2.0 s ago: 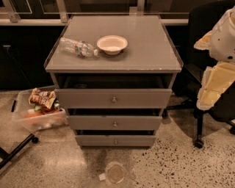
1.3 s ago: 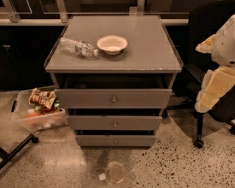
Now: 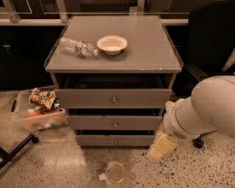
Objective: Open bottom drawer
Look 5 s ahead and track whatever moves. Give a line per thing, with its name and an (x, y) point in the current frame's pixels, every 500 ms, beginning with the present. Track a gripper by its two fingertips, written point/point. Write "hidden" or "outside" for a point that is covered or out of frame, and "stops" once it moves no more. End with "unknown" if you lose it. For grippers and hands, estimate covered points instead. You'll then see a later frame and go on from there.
robot gripper with yellow fingers: (167, 104)/(151, 156) (166, 105)/(149, 156) (158, 113)/(141, 158) (148, 122)/(132, 160) (142, 129)/(125, 161) (137, 134)/(120, 162) (137, 134)/(120, 163) (134, 137)/(121, 164) (131, 137)/(120, 163) (129, 135)/(118, 161) (129, 135)/(118, 161)

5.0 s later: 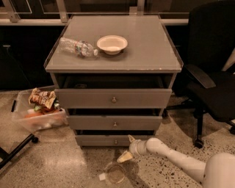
robot gripper with yellow fingers: (129, 135)/(118, 161) (130, 132)/(118, 156) (130, 131)/(118, 152) (130, 131)/(119, 149) (131, 131)/(121, 147) (132, 131)/(123, 145) (131, 133)/(125, 142) (131, 134)/(125, 143) (131, 134)/(124, 146) (133, 133)/(123, 149) (134, 132)/(122, 153)

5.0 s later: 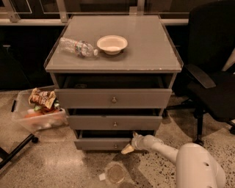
grey drawer with metal knob: (115, 140) (115, 140) (115, 141) (115, 142) (115, 143) (115, 144) (115, 145) stops
robot gripper with yellow fingers: (134, 132)/(122, 153) (133, 133)/(122, 155) (133, 136)/(123, 160) (132, 140)/(125, 162) (131, 143)/(126, 159) (131, 146)/(128, 155) (130, 148)/(129, 153) (129, 151)/(129, 155) (129, 152)/(129, 156) stops

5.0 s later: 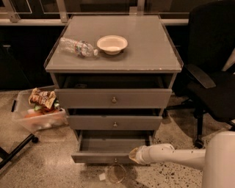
grey drawer with metal knob: (115, 147) (115, 147) (115, 147) (115, 147) (115, 147) (115, 149) (115, 152) (115, 156) stops
robot gripper with yellow fingers: (130, 153)/(130, 157) (130, 150)/(130, 153) (130, 147)/(130, 150) (130, 145)/(130, 148) (131, 147)/(131, 149) (134, 150)/(134, 151) (138, 149)/(136, 158) (142, 150)/(136, 171) (143, 152)/(136, 178) (142, 154)/(135, 180) (143, 153)/(135, 177)

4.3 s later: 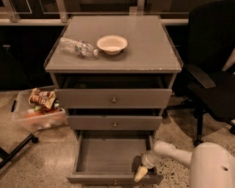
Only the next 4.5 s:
grey drawer with metal knob: (115, 158) (115, 158) (115, 158) (115, 158) (115, 158) (115, 158) (115, 159) (115, 160) (115, 164) (115, 164)
robot gripper with yellow fingers: (142, 154)/(136, 181) (143, 153)/(135, 178) (143, 153)/(134, 175) (141, 153)/(134, 170) (136, 159)/(133, 166) (132, 164)/(132, 167) (132, 166)/(132, 171) (132, 168)/(131, 176) (134, 160)/(131, 184) (135, 159)/(132, 185)

